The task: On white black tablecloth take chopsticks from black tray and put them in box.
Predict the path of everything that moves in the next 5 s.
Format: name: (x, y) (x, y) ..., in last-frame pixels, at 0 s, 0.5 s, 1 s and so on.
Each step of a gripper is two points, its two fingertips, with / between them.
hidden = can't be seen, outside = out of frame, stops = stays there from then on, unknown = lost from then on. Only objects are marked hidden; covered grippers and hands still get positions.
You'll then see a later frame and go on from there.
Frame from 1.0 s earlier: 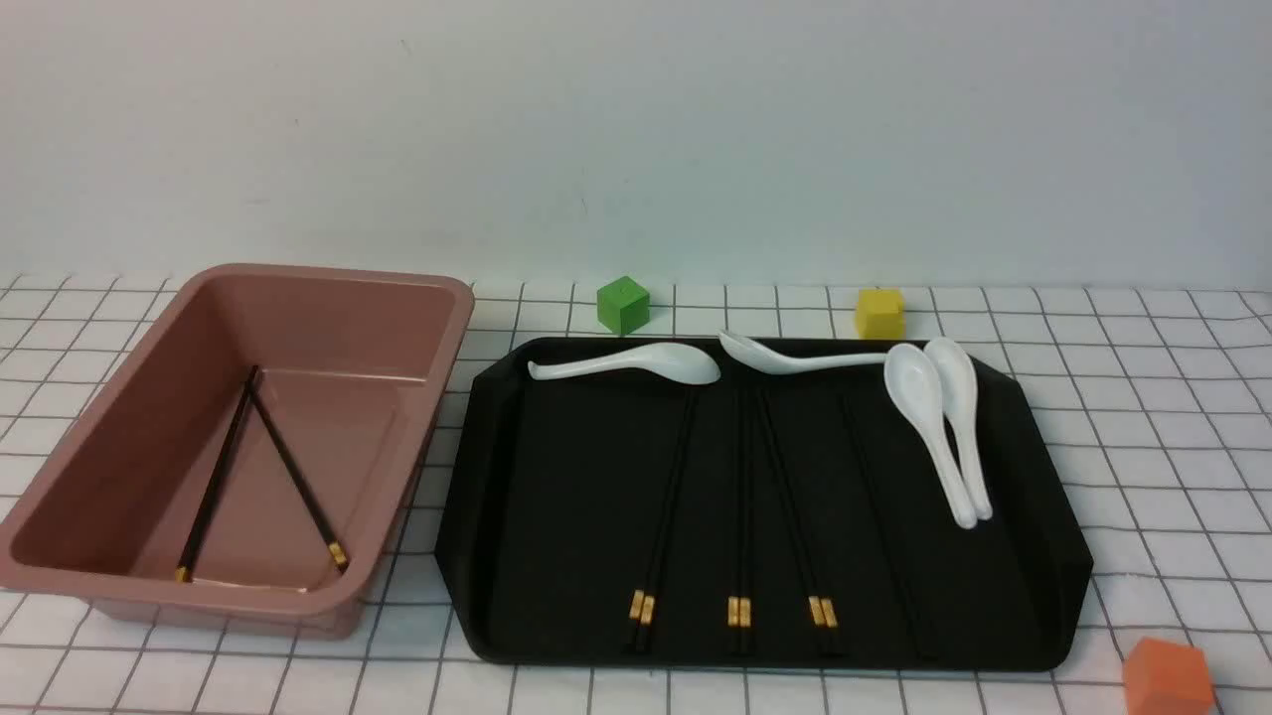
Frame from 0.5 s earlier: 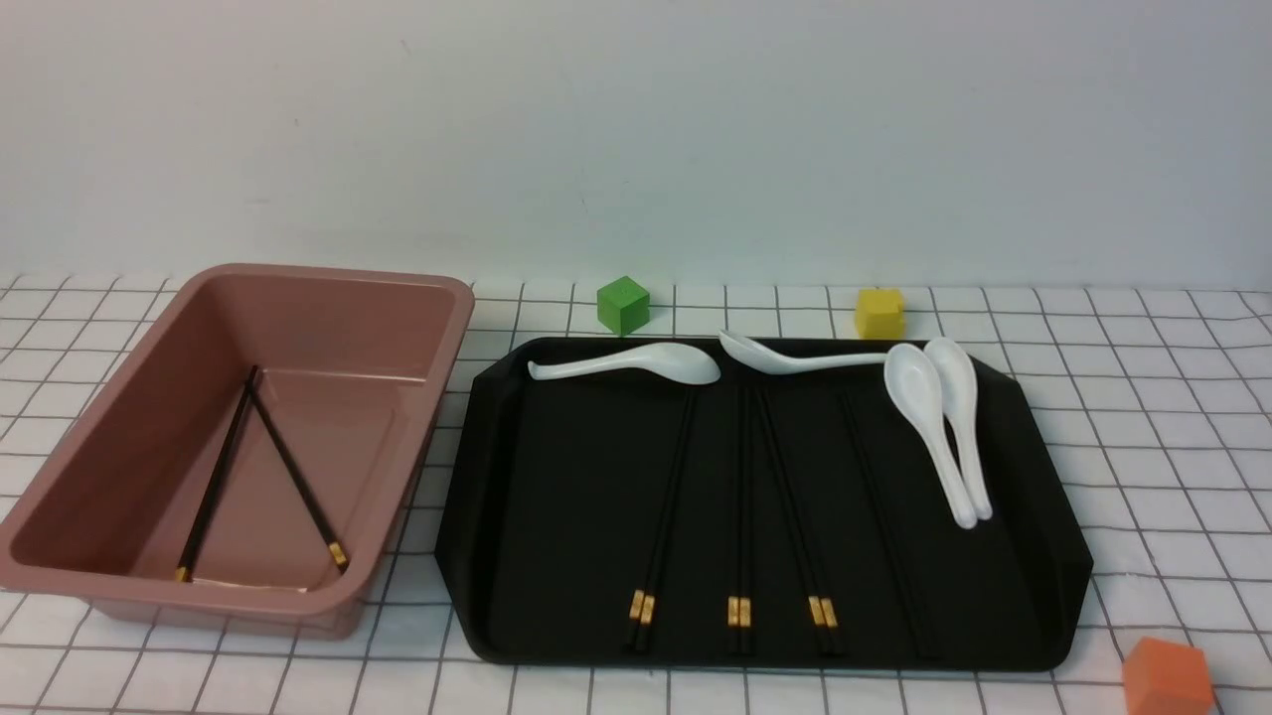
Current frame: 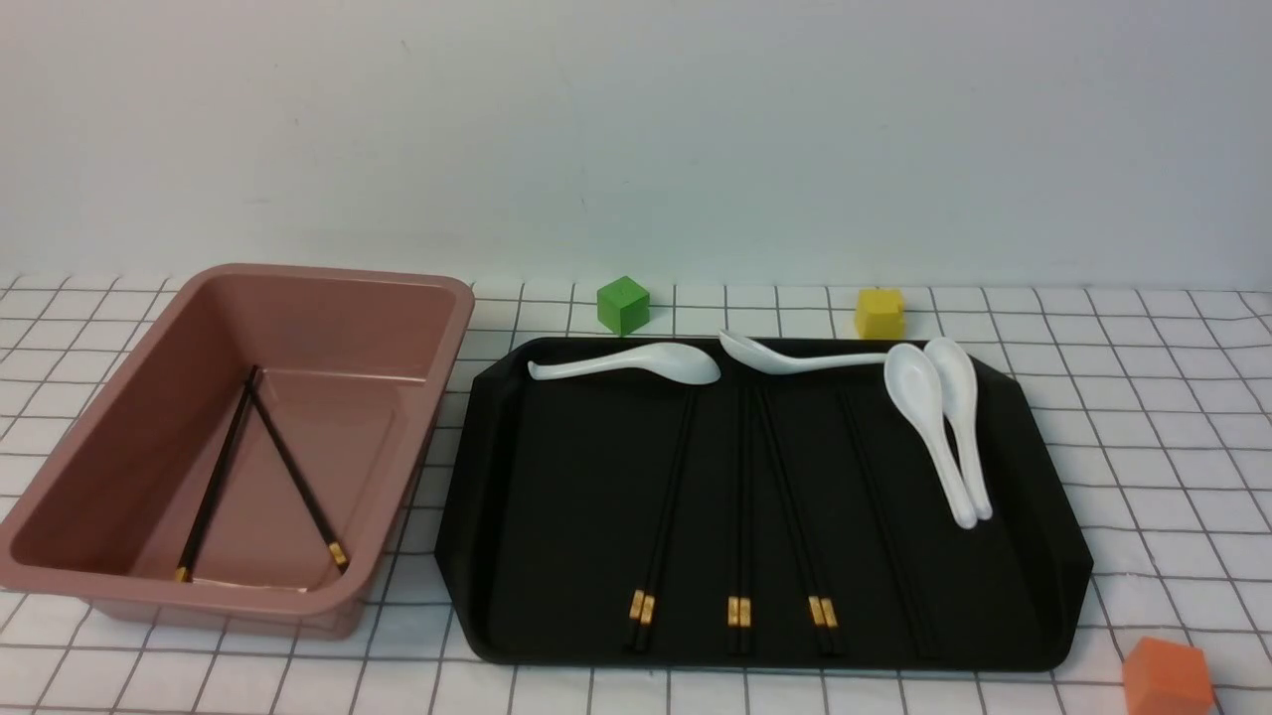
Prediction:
robot's left gripper: outside outside outside outside (72, 628)/(72, 627) outside (575, 623)/(590, 624) (622, 550)/(676, 568) (635, 571)/(685, 591) (643, 594)/(683, 601) (646, 601)/(665, 604)

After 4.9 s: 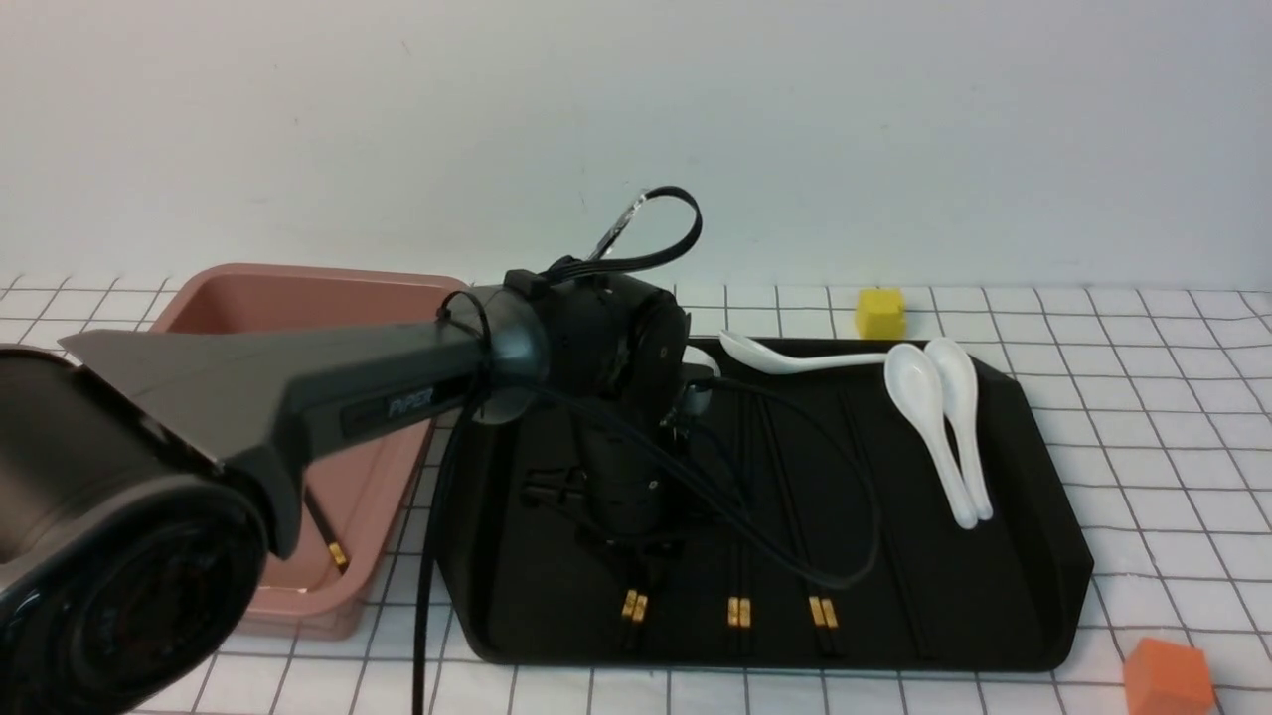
pair of black chopsticks with gold bands: (662, 518) (682, 451) (284, 357) (268, 438) (258, 487) stops
robot's left gripper: (643, 602)/(673, 607) (662, 526)/(684, 527) (263, 402)/(288, 397) (269, 507)/(300, 496) (239, 419)/(254, 417) (29, 523)/(29, 523) outside (3, 690)/(3, 690) outside outside outside

